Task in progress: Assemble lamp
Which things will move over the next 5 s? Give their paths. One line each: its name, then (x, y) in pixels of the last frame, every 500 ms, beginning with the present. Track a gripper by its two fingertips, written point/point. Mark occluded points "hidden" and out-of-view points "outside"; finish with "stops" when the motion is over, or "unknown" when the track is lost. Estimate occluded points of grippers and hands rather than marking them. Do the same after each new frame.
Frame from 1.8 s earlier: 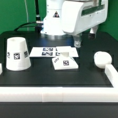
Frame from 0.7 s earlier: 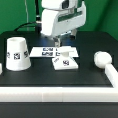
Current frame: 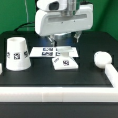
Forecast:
white lamp base: (65, 60) (65, 60) (65, 60) (65, 60) (65, 60) (70, 63) (83, 72) (92, 77) (97, 79) (101, 81) (101, 81)
gripper: (56, 46)/(73, 42) (55, 46)/(75, 45) (55, 50)/(74, 48) (55, 53)/(74, 52) (57, 53)/(72, 52) (60, 54)/(75, 53) (72, 63)/(89, 61) (85, 73)/(104, 72) (92, 75)/(112, 73) (90, 75)/(114, 73) (85, 69)/(110, 66)

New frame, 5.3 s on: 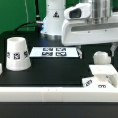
white lamp bulb: (102, 60) (99, 59) (94, 59) (89, 58) (83, 57) (78, 56) (87, 52) (96, 49) (105, 46) (101, 38) (96, 30)
gripper: (85, 57)/(108, 55) (92, 54)/(114, 53) (82, 54)/(103, 53) (77, 53)/(98, 52) (67, 56)/(86, 55) (68, 60)/(85, 59) (74, 59)/(90, 58) (91, 46)/(109, 44) (96, 50)/(114, 48) (89, 41)/(108, 37) (86, 33)/(107, 30)

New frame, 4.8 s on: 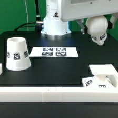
white lamp bulb: (98, 29) (93, 32) (95, 33) (98, 34) (101, 37) (101, 39) (101, 42) (104, 44) (104, 48) (104, 51) (105, 52)
gripper: (87, 32)/(107, 29) (83, 34)/(103, 31) (83, 33)/(102, 31) (91, 32)/(108, 32) (93, 35)/(110, 35) (96, 35)/(112, 36) (98, 38)/(111, 39) (103, 40)/(115, 41) (102, 43)/(114, 44) (102, 48)/(113, 48) (103, 48)/(114, 48)

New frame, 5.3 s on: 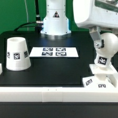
white lamp bulb: (105, 53) (105, 53) (105, 53) (107, 52) (105, 53) (105, 53) (105, 53) (104, 52) (104, 52) (103, 52) (102, 52)
gripper: (101, 48)/(115, 48) (103, 33)/(117, 35) (100, 35)/(115, 36) (99, 37)/(115, 34) (97, 41)/(113, 37) (99, 47)/(114, 42) (100, 48)/(112, 43) (99, 47)/(113, 43) (94, 45)/(115, 44) (92, 44)/(115, 45) (91, 43)/(114, 46)

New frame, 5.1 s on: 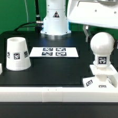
gripper: (92, 43)/(114, 47) (97, 42)/(115, 47) (99, 42)/(114, 48) (96, 42)/outside (94, 44)/outside (94, 46)/outside (96, 49)/(117, 44) (99, 50)/(114, 44) (104, 52)/(108, 44) (107, 55)/(100, 46) (110, 55)/(97, 46)

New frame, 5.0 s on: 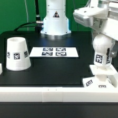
white lamp base: (101, 81) (99, 81) (97, 81) (95, 81) (96, 81) (97, 80) (98, 80) (100, 81) (101, 81) stops
white lamp bulb: (104, 52) (102, 52) (100, 53) (99, 53) (99, 54) (100, 54) (100, 55) (101, 55) (103, 56) (103, 56) (104, 56)
gripper: (110, 55)/(97, 46) (108, 54)/(97, 47) (100, 55)/(98, 47) (94, 54)/(100, 48) (90, 54)/(104, 48) (90, 52)/(110, 49) (90, 51)/(112, 51) (91, 51)/(114, 53) (95, 50)/(114, 55) (100, 50)/(112, 56) (101, 49)/(111, 57)

